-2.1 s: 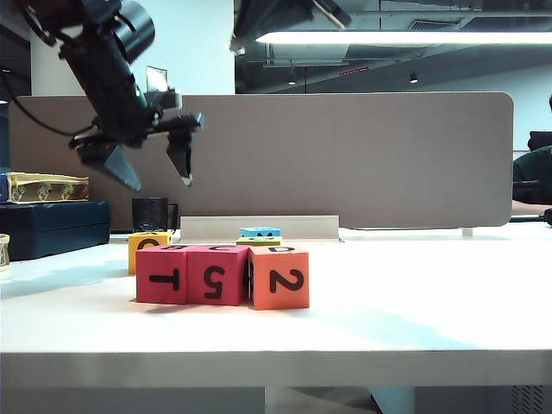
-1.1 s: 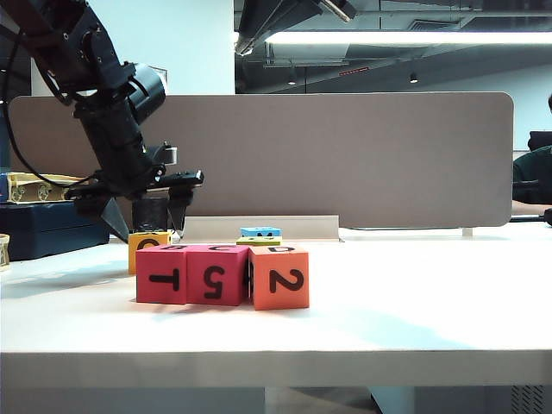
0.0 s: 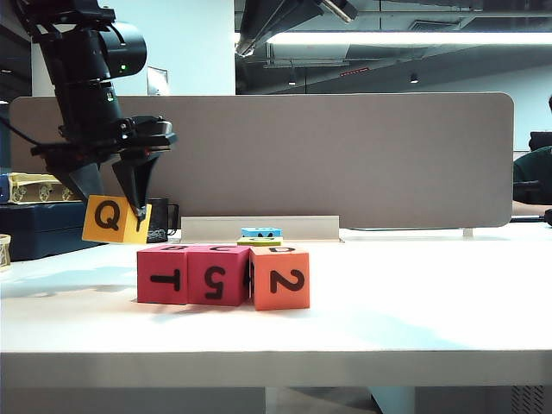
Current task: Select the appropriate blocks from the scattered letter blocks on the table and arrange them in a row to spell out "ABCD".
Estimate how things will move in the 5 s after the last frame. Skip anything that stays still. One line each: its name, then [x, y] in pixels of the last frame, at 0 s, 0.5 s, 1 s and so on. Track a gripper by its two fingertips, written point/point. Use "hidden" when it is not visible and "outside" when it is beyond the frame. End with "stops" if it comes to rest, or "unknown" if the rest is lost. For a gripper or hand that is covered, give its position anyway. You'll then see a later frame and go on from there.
yellow letter block: [116, 220] [108, 251] [116, 254] [116, 254] [115, 260] [111, 273] stops
robot's left gripper: [107, 218]/[139, 218] [100, 251]/[134, 249] [109, 255]/[143, 249] [109, 255]/[143, 249] [101, 257]/[152, 247] [100, 256]/[149, 247] [109, 173]/[145, 170] [87, 84]/[116, 79] [58, 173]/[89, 170] [58, 178]/[89, 175] [53, 174]/[84, 174]
robot's right gripper: [240, 52]/[242, 54] [240, 52]/[242, 54] [240, 52]/[242, 54] [240, 52]/[242, 54] [241, 54]/[243, 55] [242, 55]/[244, 56] [258, 64]/[260, 65] [291, 75]/[293, 76] [305, 88]/[307, 89] [321, 131]/[324, 131] [337, 144]/[339, 144]

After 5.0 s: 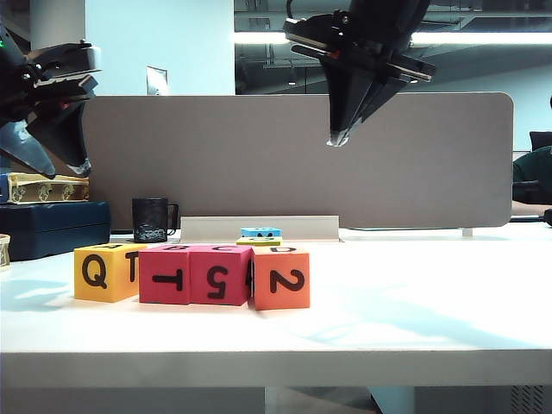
orange block marked D and 2: [280, 278] [280, 278] [280, 278] [280, 278] [276, 277] [267, 276] stops
robot's left gripper: [55, 175]/[86, 174] [40, 165]/[73, 168] [54, 197]/[68, 198] [39, 199]/[39, 199] [47, 227]/[48, 227] [47, 227]/[49, 227] [56, 269]/[58, 269] [82, 265]/[84, 264] [94, 267]/[95, 266] [100, 265]/[101, 264] [79, 275]/[81, 275]
robot's right gripper: [334, 143]/[337, 144] [354, 190]/[356, 190] [349, 222]/[351, 222] [332, 275]/[335, 275] [304, 273]/[307, 274] [300, 276]/[302, 276] [300, 276]/[302, 276] [300, 276]/[302, 276] [299, 275]/[301, 275] [297, 274]/[299, 274] [297, 271]/[300, 271]

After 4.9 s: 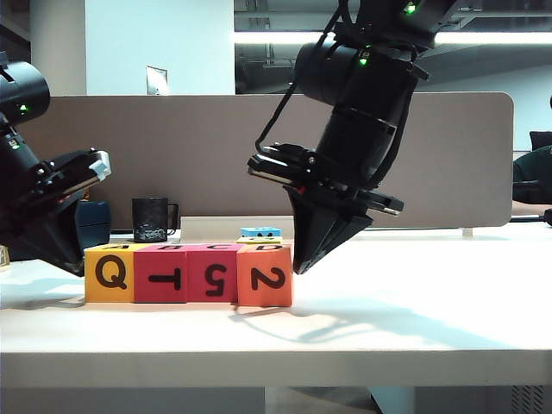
robot's left gripper: [84, 273]/[86, 273] [70, 278]/[72, 277] [67, 278]/[69, 277] [85, 168]/[87, 167] [93, 93]/[94, 92] [94, 84]/[95, 83] stops
robot's right gripper: [296, 272]/[298, 273] [318, 271]/[321, 271] [298, 245]/[300, 246] [282, 241]/[284, 242] [269, 246]/[272, 246] [258, 276]/[261, 276] [268, 293]/[271, 293] [262, 291]/[264, 291] [258, 296]/[261, 296] [259, 291]/[261, 291] [272, 301]/[275, 301]

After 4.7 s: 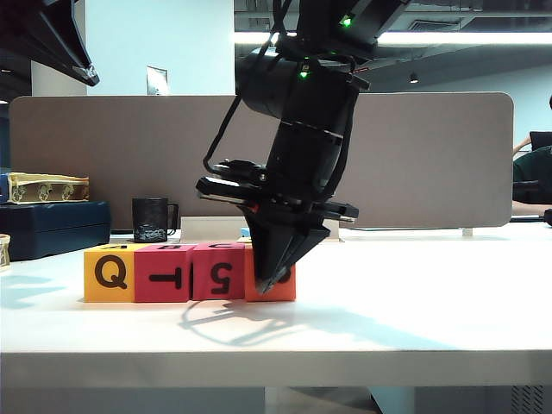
pink block marked C and 5: [220, 272] [220, 272] [220, 272] [219, 271] [215, 271] [207, 272] stops
orange block marked D and 2: [270, 273] [270, 273] [270, 273] [269, 273] [264, 273] [255, 273] stops
robot's left gripper: [94, 83]/[96, 82] [94, 83]/[96, 82] [93, 85]/[94, 83] [95, 84]/[96, 82] [93, 85]/[95, 84] [93, 85]/[95, 84] [91, 66]/[92, 65] [51, 8]/[53, 8] [9, 46]/[11, 45] outside outside
robot's right gripper: [258, 291]/[261, 291] [275, 292]/[277, 292] [322, 277]/[324, 276] [306, 268]/[308, 268] [293, 267]/[295, 267] [295, 266]/[298, 266] [302, 163]/[304, 164] outside outside outside outside

